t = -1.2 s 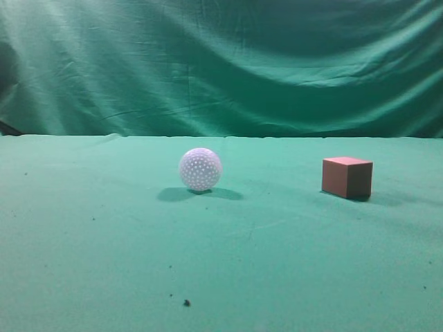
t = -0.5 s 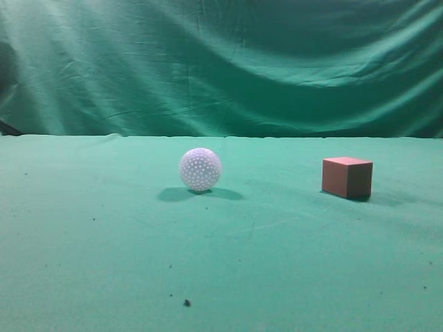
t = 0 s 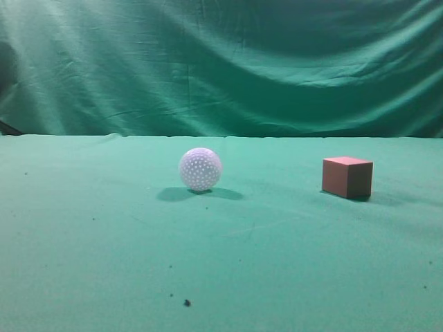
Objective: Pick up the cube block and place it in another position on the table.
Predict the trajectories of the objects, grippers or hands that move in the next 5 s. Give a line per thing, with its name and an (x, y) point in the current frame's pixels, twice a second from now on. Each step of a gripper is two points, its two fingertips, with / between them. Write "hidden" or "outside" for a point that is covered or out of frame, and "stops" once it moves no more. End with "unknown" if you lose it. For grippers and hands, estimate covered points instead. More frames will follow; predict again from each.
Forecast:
red cube block: (347, 177) (347, 177) (347, 177) (347, 177) (351, 172) (366, 153) (382, 134) (386, 150) stops
black robot gripper: outside outside outside outside (330, 156)/(386, 147) (350, 147)/(394, 141) (371, 138)/(402, 135) (382, 107)/(408, 104) (390, 59)/(411, 58) outside outside

